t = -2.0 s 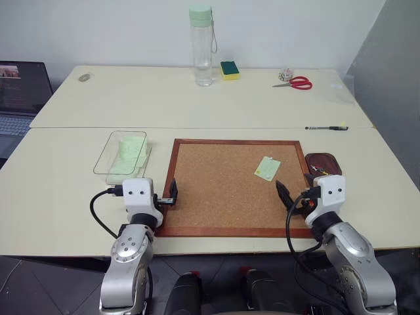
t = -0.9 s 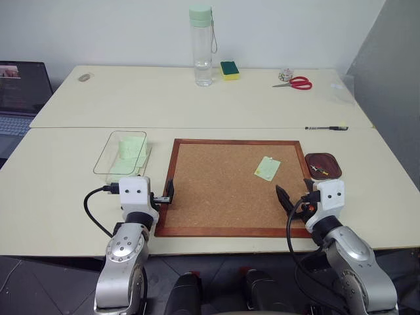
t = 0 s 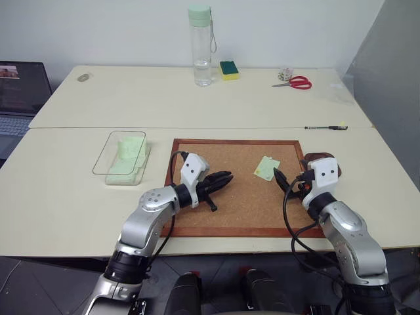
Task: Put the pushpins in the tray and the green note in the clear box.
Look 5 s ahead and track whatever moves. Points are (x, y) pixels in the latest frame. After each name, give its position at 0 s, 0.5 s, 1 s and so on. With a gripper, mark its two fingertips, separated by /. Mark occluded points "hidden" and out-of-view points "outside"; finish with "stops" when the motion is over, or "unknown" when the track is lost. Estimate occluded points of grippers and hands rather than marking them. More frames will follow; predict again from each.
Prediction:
white pushpin: (270, 159) (272, 159) (273, 159) hidden hidden hidden hidden hidden hidden hidden (337, 164)
left gripper: (233, 176)/(231, 173) (237, 181)/(236, 179) stops
right gripper: (274, 167)/(301, 160) (267, 158)/(293, 152) (263, 160)/(285, 153) (269, 158)/(274, 156) (272, 155)/(275, 153) (274, 150)/(277, 148) (287, 146)/(290, 144) (323, 158)/(326, 156) (329, 162)/(331, 161) (318, 152)/(347, 148) (268, 175)/(289, 159)

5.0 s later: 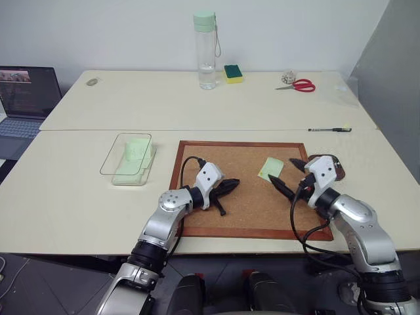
right gripper: (268, 175)/(289, 159) (261, 179)/(275, 166) (265, 178)/(272, 171) (268, 177)/(270, 175) (291, 169)/(293, 167) (314, 162)/(317, 160) (321, 162)/(330, 160) (316, 160)/(339, 155) (288, 164)/(310, 154) (254, 177)/(271, 162) (253, 178)/(264, 169)

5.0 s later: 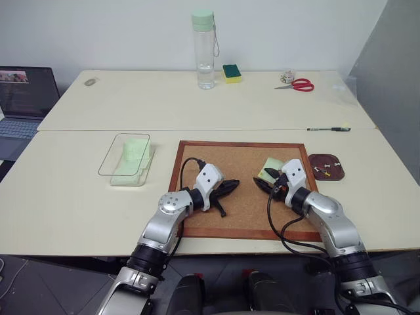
green paper note: (271, 171) (272, 167) (273, 162) (275, 157) (272, 159) (270, 160) (260, 168) (252, 171) (249, 169) (249, 172) (247, 171)
left gripper: (240, 182)/(239, 180) (240, 182)/(239, 180) (240, 182)/(239, 180) (240, 182)/(239, 178) (242, 181)/(241, 166) (244, 180)/(243, 154) (250, 179)/(252, 154) (253, 179)/(256, 163) (251, 175)/(252, 171) (252, 179)/(251, 174) (250, 174)/(250, 171)
right gripper: (253, 178)/(264, 169) (257, 170)/(263, 165) (259, 164)/(263, 161) (262, 160)/(264, 158) (260, 162)/(262, 160) (259, 164)/(261, 161) (250, 172)/(251, 170) (243, 175)/(244, 173) (243, 171)/(244, 168) (246, 164)/(247, 161) (246, 169)/(247, 166)

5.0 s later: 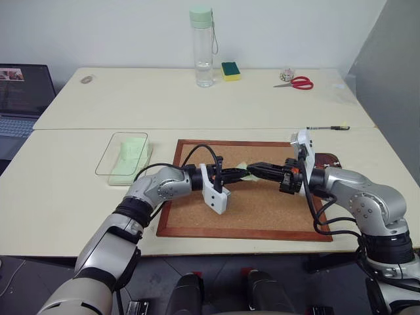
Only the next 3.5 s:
green paper note: (247, 171) (244, 167) (257, 166) (267, 167) (267, 168) (265, 165) (217, 129) (118, 136)
left gripper: (250, 174)/(250, 171) (249, 172)/(249, 169) (256, 171)/(255, 168) (266, 174)/(263, 170) (267, 175)/(264, 172) (264, 172)/(261, 169) (218, 138)/(215, 136) (122, 147)/(119, 146)
right gripper: (246, 169)/(247, 166) (247, 169)/(249, 167) (280, 143)/(281, 141) (314, 155)/(317, 154) (321, 160)/(324, 158) (311, 156)/(337, 149) (262, 163)/(285, 144) (241, 163)/(261, 142)

